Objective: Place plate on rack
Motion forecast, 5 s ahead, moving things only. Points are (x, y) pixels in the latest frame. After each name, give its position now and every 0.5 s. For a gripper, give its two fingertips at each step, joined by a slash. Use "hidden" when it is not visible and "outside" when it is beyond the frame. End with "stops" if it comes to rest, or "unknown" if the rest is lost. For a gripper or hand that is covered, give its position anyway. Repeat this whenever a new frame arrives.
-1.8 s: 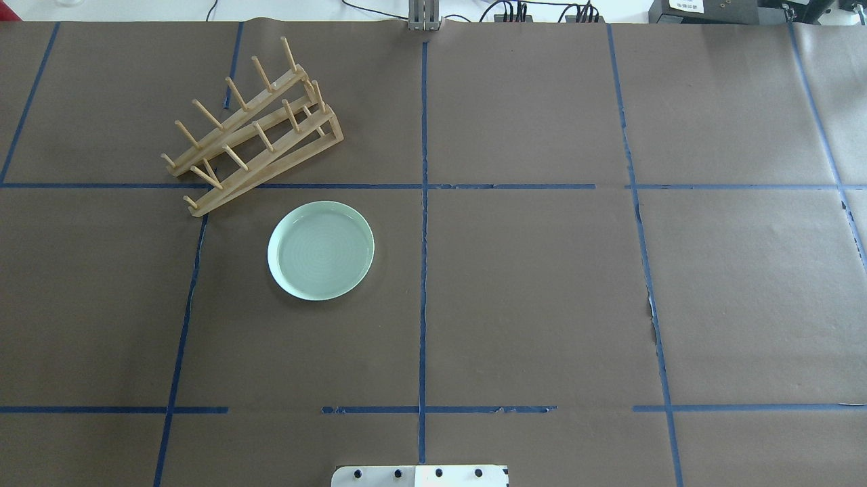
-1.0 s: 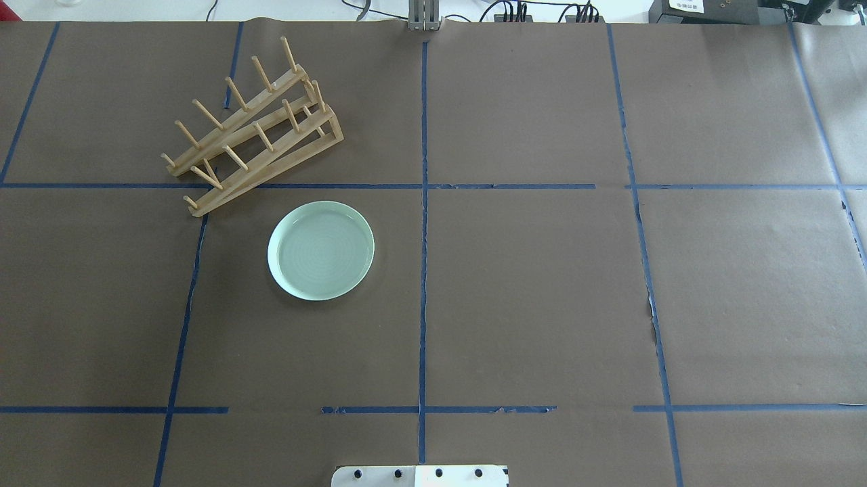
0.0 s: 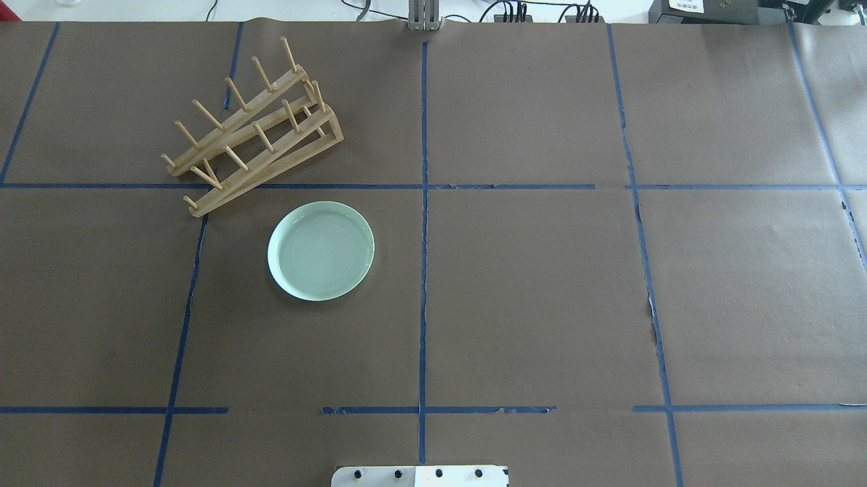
light green plate: (321, 250) (321, 250) (321, 250) (321, 250) (321, 249) (319, 247) (312, 240) (318, 205) (307, 143) (286, 70) (276, 21)
robot's left gripper: (1, 150)/(53, 136) (227, 197)/(281, 178) (331, 231)/(381, 220) (346, 249)/(390, 239) (345, 243)/(383, 236) (348, 241)/(378, 236) (363, 236)/(365, 236) (368, 180)/(370, 179) (345, 80)/(347, 79) outside outside

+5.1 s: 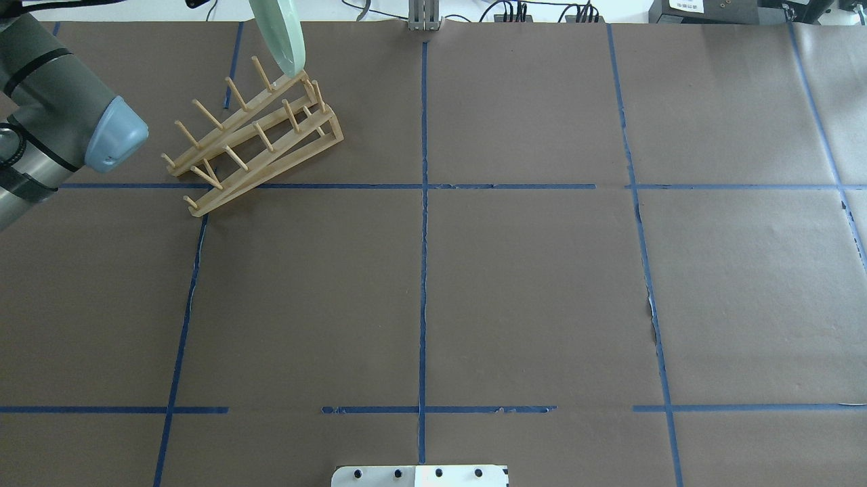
light green plate: (275, 15) (265, 5) (270, 12) (279, 32) (282, 45) (279, 53) (285, 65) stops
robot's left gripper: outside outside outside outside (284, 13)/(284, 12) (280, 24)/(281, 23) (279, 29)/(281, 26) (248, 22)/outside outside outside outside

